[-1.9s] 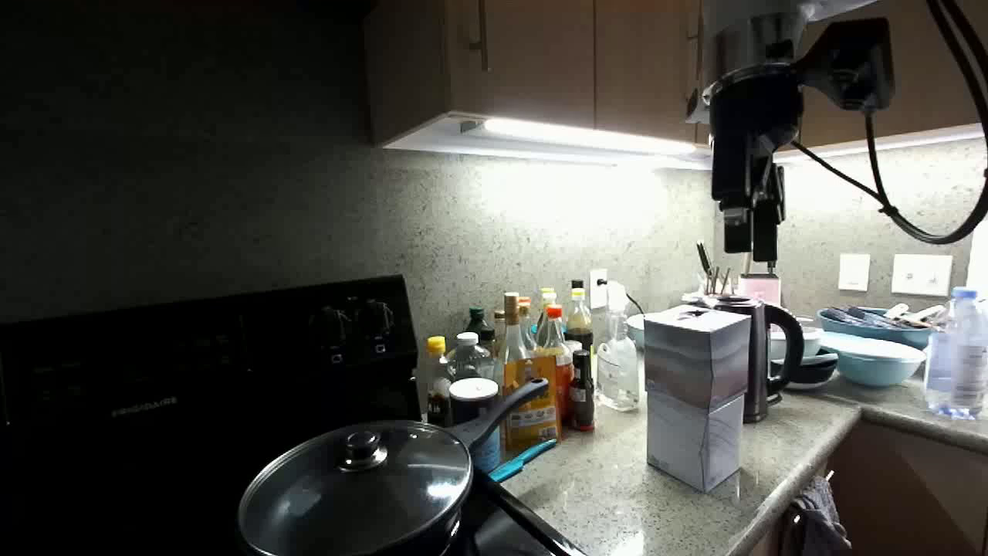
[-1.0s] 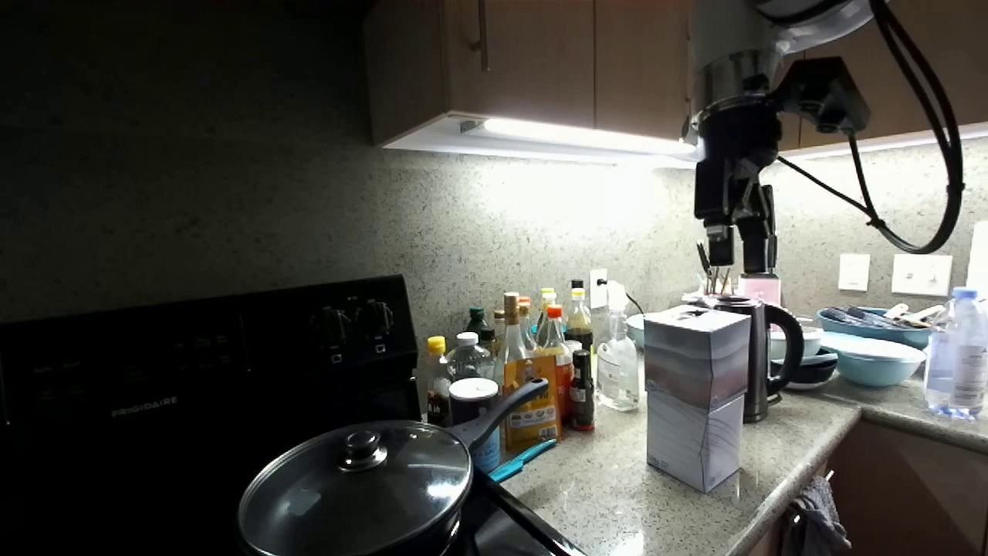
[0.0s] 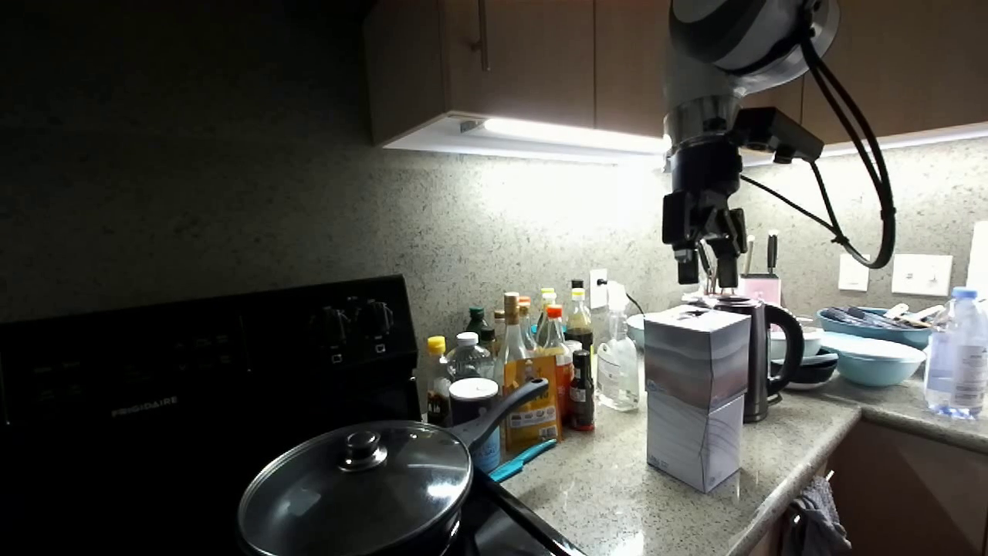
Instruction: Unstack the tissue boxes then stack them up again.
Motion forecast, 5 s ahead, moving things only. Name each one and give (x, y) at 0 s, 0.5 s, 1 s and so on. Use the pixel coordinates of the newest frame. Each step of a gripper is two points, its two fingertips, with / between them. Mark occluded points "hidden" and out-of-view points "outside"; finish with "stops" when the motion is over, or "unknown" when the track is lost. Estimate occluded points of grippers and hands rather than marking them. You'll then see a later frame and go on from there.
grey gradient tissue box: (696, 357) (696, 357) (696, 357) (695, 357) (691, 359) (687, 360) (682, 349) (666, 326) (645, 346) (647, 363) (651, 379)
gripper: (728, 288)/(691, 286) (709, 309)/(671, 312) (693, 304)/(658, 313) (698, 317)/(663, 326) (698, 328)/(664, 338) (685, 331)/(667, 337) (677, 332)/(670, 334) (651, 325)/(650, 325) (639, 337)/(638, 337) (650, 345)/(649, 345) (650, 354)/(650, 354)

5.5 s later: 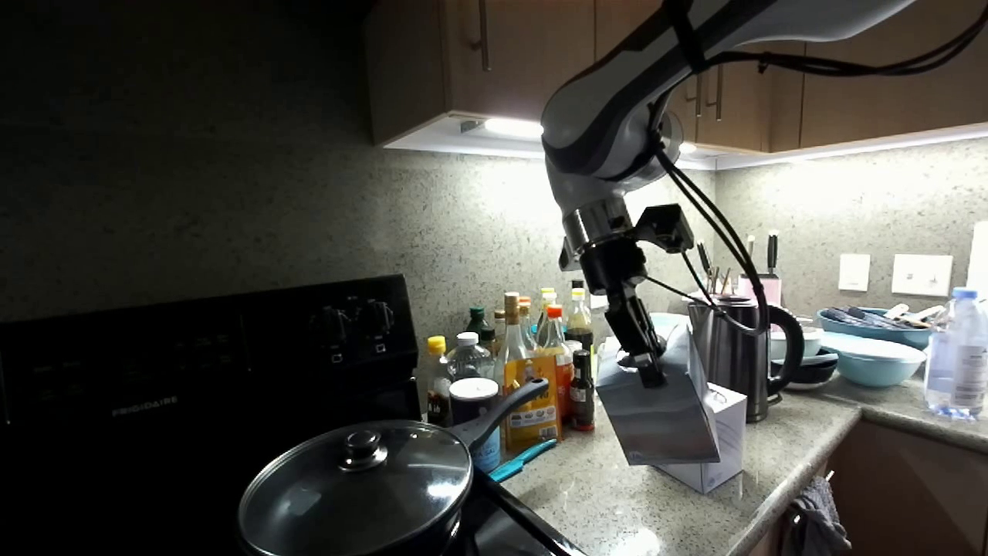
grey gradient tissue box: (656, 395) (642, 411) (621, 443) (618, 455) (624, 461) stops
gripper: (655, 386)/(655, 387) (638, 398)/(637, 398) (608, 445)/(607, 445) (598, 438)/(593, 438) (604, 425)/(580, 425) (611, 405)/(574, 409) (639, 375)/(600, 383) (691, 364)/(650, 371) (691, 364)/(650, 372) (709, 365)/(666, 371) (732, 359)/(687, 363)

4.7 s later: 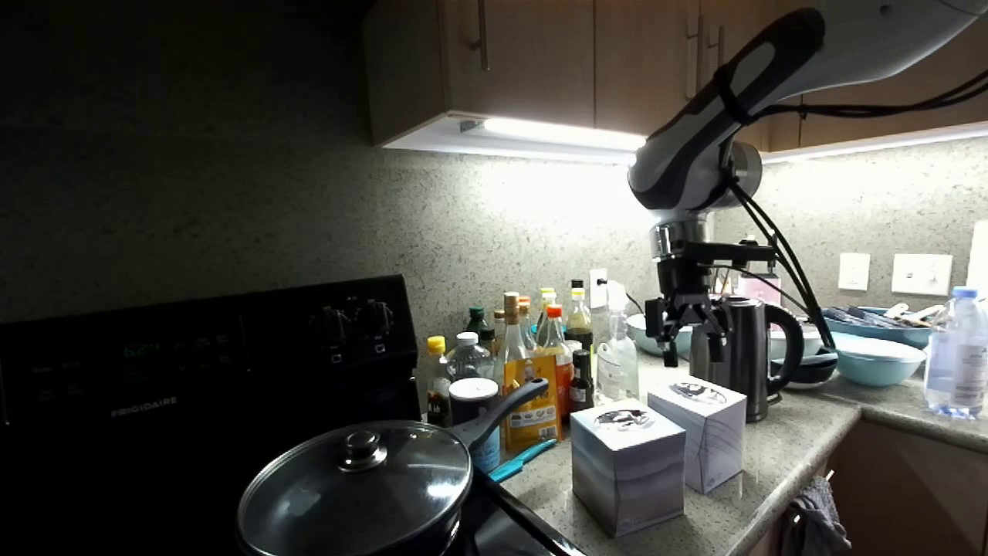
white line-patterned tissue box: (696, 434) (696, 434) (696, 434) (695, 434) (692, 434) (690, 434) (691, 434) (693, 434) (696, 435) (691, 425) (681, 403)
gripper: (717, 364)/(674, 369) (736, 361)/(689, 363) (733, 365)/(685, 365) (745, 372)/(698, 374) (750, 380)/(704, 386) (736, 377)/(692, 384) (731, 373)/(688, 382) (742, 381)/(698, 391) (740, 397)/(713, 403) (730, 394)/(718, 397) (713, 361)/(703, 363)

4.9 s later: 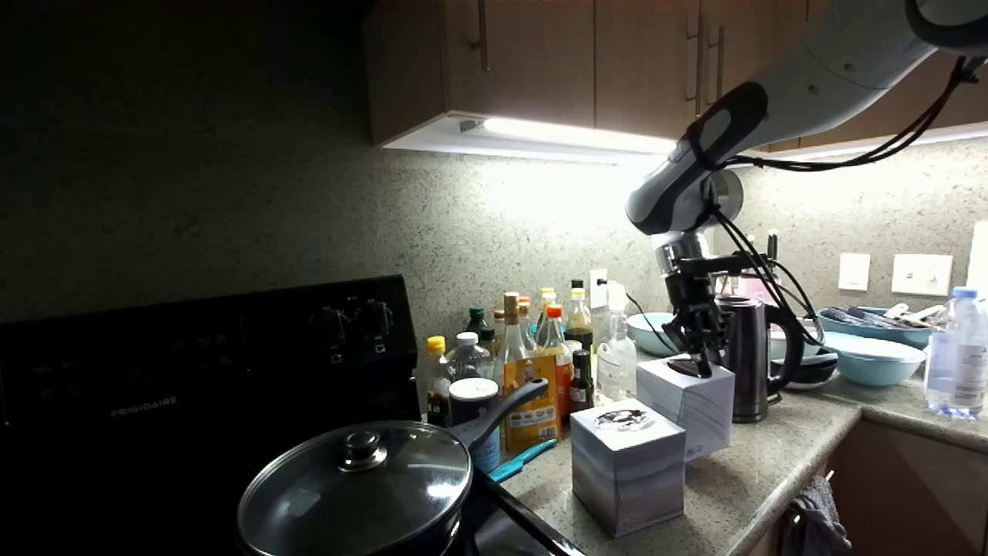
white line-patterned tissue box: (684, 408) (672, 391) (661, 374) (650, 359) (650, 366) (640, 380) (630, 380) (622, 381) stops
gripper: (719, 373)/(708, 375) (703, 331)/(692, 332) (685, 309)/(674, 310) (689, 318)/(677, 320) (690, 322)/(678, 325) (679, 338)/(667, 341) (670, 339)/(657, 341) (661, 341)/(649, 343) (664, 340)/(645, 344) (675, 336)/(631, 344) (675, 331)/(624, 341)

